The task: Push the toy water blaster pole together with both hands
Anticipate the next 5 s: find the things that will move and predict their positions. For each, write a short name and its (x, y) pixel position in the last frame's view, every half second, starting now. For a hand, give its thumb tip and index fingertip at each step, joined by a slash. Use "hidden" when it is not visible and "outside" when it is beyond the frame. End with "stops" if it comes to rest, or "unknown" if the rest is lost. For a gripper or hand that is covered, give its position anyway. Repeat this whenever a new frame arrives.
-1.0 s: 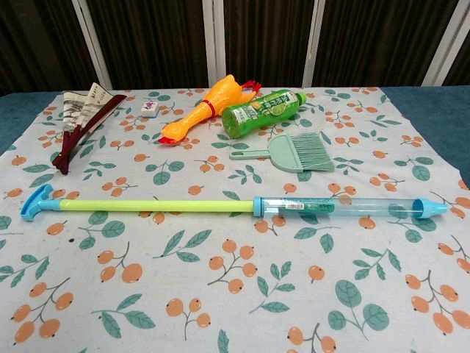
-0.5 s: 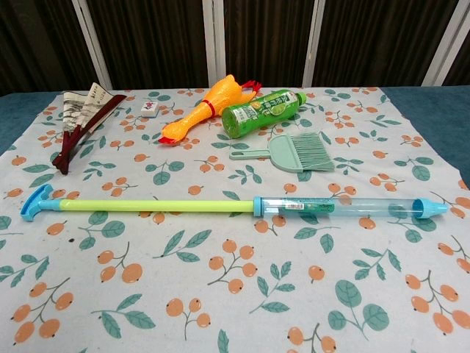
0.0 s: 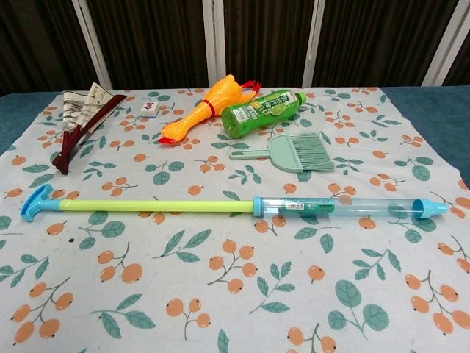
green and blue toy water blaster: (235, 206) (235, 206) (235, 206) (235, 206) (235, 206) (235, 206) (236, 207) (256, 209) (269, 210) stops
left robot hand: outside outside (37, 174)/(54, 149) (54, 186)/(65, 167) (50, 207)/(59, 190) (57, 212)/(65, 197) (57, 214)/(62, 200) (70, 207)/(76, 193) (76, 203)/(81, 188) (71, 201)/(77, 186) (69, 197)/(75, 182)
right robot hand: outside outside outside outside outside outside outside outside outside (469, 206)/(441, 152) (469, 224)/(449, 176)

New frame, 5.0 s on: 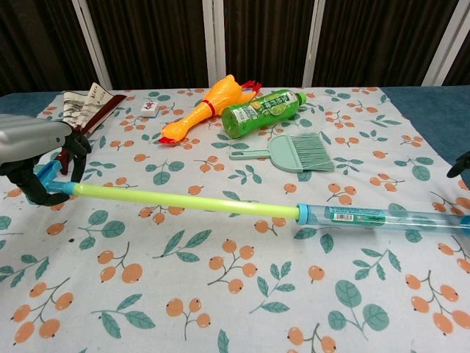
green and blue toy water blaster: (266, 210) (267, 209) (266, 211) (267, 211) (264, 203) (262, 194) (257, 187) (261, 187) (268, 188) (279, 200) (268, 221)
left robot hand: (69, 197)/(75, 182) (70, 196)/(76, 182) (69, 198)/(75, 183) (70, 200)/(76, 185) (72, 197)/(78, 182) (86, 194)/(93, 179) (111, 190)/(117, 174) (136, 192)/(140, 176) (150, 194)/(154, 178) (149, 209)/(165, 176) (104, 217)/(140, 154)
right robot hand: (469, 224)/(449, 176) (469, 232)/(461, 208) (469, 237)/(458, 215) (466, 237)/(461, 220) (459, 225)/(453, 207) (441, 214)/(435, 196) (408, 204)/(402, 185) (393, 202)/(388, 182) (391, 204)/(384, 183) (396, 208)/(382, 186) (432, 209)/(395, 150)

